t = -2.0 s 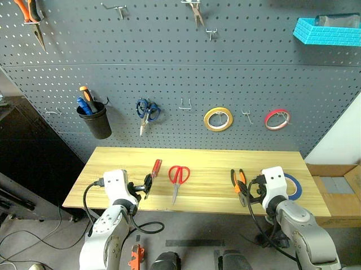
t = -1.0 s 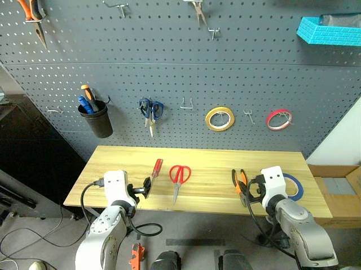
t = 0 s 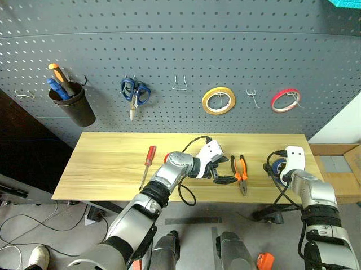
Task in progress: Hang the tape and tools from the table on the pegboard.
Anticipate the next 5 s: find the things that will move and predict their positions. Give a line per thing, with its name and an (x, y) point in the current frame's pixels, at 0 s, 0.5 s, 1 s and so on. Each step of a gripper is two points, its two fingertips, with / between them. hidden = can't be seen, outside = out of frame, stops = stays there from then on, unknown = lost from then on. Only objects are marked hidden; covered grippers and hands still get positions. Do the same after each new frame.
blue tape roll: (284, 171) (279, 164) (279, 160) (267, 148) (232, 114) (228, 113) (223, 116) (223, 115) (238, 108) (239, 103) (240, 102)
orange and black pliers: (240, 174) (235, 168) (234, 168) (226, 169) (222, 174) (221, 175) (221, 175) (222, 174) (231, 171) (235, 167) (237, 166)
red-handled scissors: (173, 169) (166, 166) (165, 166) (163, 172) (163, 179) (162, 180) (162, 180) (164, 178) (169, 170) (169, 166) (168, 165)
red-handled screwdriver: (148, 165) (140, 164) (139, 164) (134, 172) (137, 178) (136, 179) (136, 179) (137, 177) (143, 168) (142, 164) (142, 163)
left gripper: (237, 179)/(228, 159) (243, 174)/(235, 153) (242, 167)/(234, 146) (222, 170)/(211, 152) (206, 147)/(188, 136) (204, 142)/(186, 130) (205, 141)/(187, 130) (192, 173)/(177, 159) (186, 181)/(171, 167) stops
right gripper: (265, 165)/(284, 164) (267, 164)/(282, 163) (270, 164)/(275, 164) (253, 160)/(258, 157) (221, 129)/(226, 125) (218, 125)/(223, 121) (214, 135)/(230, 122) (217, 155)/(235, 148) (224, 157)/(238, 155) (229, 154)/(240, 152) (236, 153)/(245, 152)

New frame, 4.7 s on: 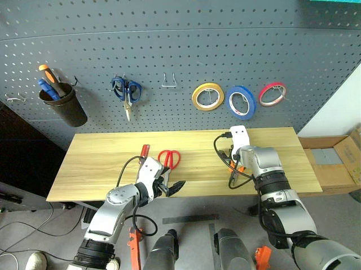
blue tape roll: (240, 102) (241, 102) (241, 102) (242, 101) (244, 100) (246, 100) (248, 99) (250, 98) (248, 98) (249, 102) (251, 103)
orange and black pliers: (236, 166) (237, 166) (237, 166) (233, 166) (230, 165) (229, 165) (230, 165) (231, 164) (215, 147) (186, 89) (175, 48)
red-handled screwdriver: (142, 164) (142, 163) (142, 163) (142, 162) (142, 161) (142, 160) (143, 159) (144, 157) (142, 158) (145, 159) (146, 158)
left gripper: (186, 181)/(169, 168) (186, 181)/(169, 167) (186, 180)/(169, 167) (187, 180)/(170, 167) (187, 180)/(171, 166) (187, 179)/(171, 166) (186, 180)/(169, 166) (184, 180)/(168, 167) (185, 176)/(167, 163) (179, 145)/(159, 137) (174, 121)/(153, 116)
right gripper: (230, 151)/(240, 150) (240, 155)/(249, 153) (244, 157)/(251, 155) (238, 156)/(247, 151) (231, 155)/(242, 147) (224, 162)/(235, 150) (223, 165)/(231, 153) (222, 168)/(227, 156) (206, 150)/(215, 141) (176, 92)/(192, 86) (164, 50)/(182, 47)

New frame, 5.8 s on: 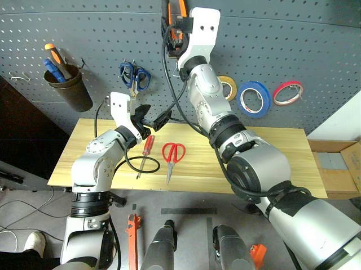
blue tape roll: (253, 100) (254, 100) (254, 100) (254, 99) (255, 98) (255, 98) (251, 97) (242, 97) (241, 98) (237, 100) (236, 103)
orange and black pliers: (175, 24) (178, 27) (182, 35) (180, 26) (180, 49) (182, 58) (177, 60) (168, 62) (169, 65) (167, 67) (167, 73)
red-handled scissors: (173, 159) (173, 159) (173, 159) (173, 158) (173, 158) (174, 158) (171, 159) (166, 160) (167, 161) (163, 162) (140, 143)
red-handled screwdriver: (146, 155) (147, 155) (147, 155) (147, 154) (147, 154) (147, 154) (144, 155) (139, 158) (140, 159) (138, 161) (139, 163)
left gripper: (171, 110)/(151, 105) (167, 111)/(146, 106) (160, 113)/(139, 109) (158, 113)/(137, 109) (158, 112)/(136, 109) (158, 112)/(137, 109) (164, 136)/(147, 135) (169, 164)/(157, 166) (168, 169)/(160, 170) (160, 170)/(157, 170) (133, 154)/(130, 153)
right gripper: (164, 21)/(183, 21) (167, 26)/(186, 26) (170, 35)/(190, 35) (168, 24)/(188, 25) (169, 48)/(189, 48) (164, 58)/(194, 55) (179, 108)/(200, 95) (188, 165)/(198, 140) (186, 181)/(191, 154) (183, 173)/(190, 146) (176, 147)/(189, 119)

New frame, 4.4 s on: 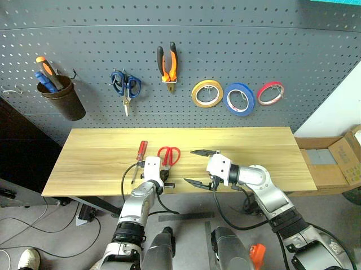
blue tape roll: (239, 100) (235, 102) (238, 109) (233, 110) (230, 111) (228, 112) (230, 107) (233, 102) (233, 100) (238, 103) (241, 105)
orange and black pliers: (168, 67) (165, 71) (173, 78) (168, 81) (166, 83) (164, 85) (163, 78) (162, 71) (161, 69) (170, 71) (175, 72)
red-handled scissors: (168, 162) (144, 152) (126, 114) (124, 104) (125, 106) (125, 109) (122, 104) (116, 98) (116, 97) (127, 96) (131, 95)
red-handled screwdriver: (139, 160) (137, 163) (142, 165) (140, 168) (139, 169) (138, 171) (136, 167) (134, 163) (133, 158) (85, 121) (29, 22)
left gripper: (166, 170)/(163, 170) (138, 161)/(134, 160) (119, 128)/(116, 127) (120, 121)/(116, 120) (128, 140)/(118, 140) (136, 159)/(120, 160) (141, 154)/(125, 155) (137, 157)/(130, 157) (135, 154)/(132, 154) (88, 121)/(84, 120) (30, 18)/(26, 18)
right gripper: (184, 179)/(190, 152) (178, 152)/(190, 124) (170, 132)/(187, 103) (171, 130)/(188, 103) (172, 138)/(189, 111) (174, 146)/(189, 120) (163, 156)/(175, 131) (162, 159)/(173, 135) (160, 157)/(171, 133) (139, 135)/(159, 110) (118, 97)/(142, 74)

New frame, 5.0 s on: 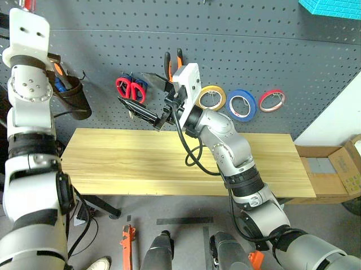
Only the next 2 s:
blue tape roll: (241, 105) (233, 100) (233, 99) (238, 100) (231, 109)
orange and black pliers: (175, 72) (161, 67) (161, 65) (167, 66) (167, 80)
red-handled scissors: (131, 95) (116, 93) (114, 92) (120, 91) (126, 102)
red-handled screwdriver: (29, 22) (41, 51) (44, 73) (59, 76) (72, 91)
left gripper: (30, 18)/(26, 18) (42, 48)/(38, 48) (47, 68)/(39, 68) (63, 72)/(42, 72) (130, 111)/(104, 112)
right gripper: (118, 97)/(142, 74) (107, 116)/(130, 86) (105, 118)/(126, 90) (132, 125)/(148, 94) (188, 136)/(214, 121)

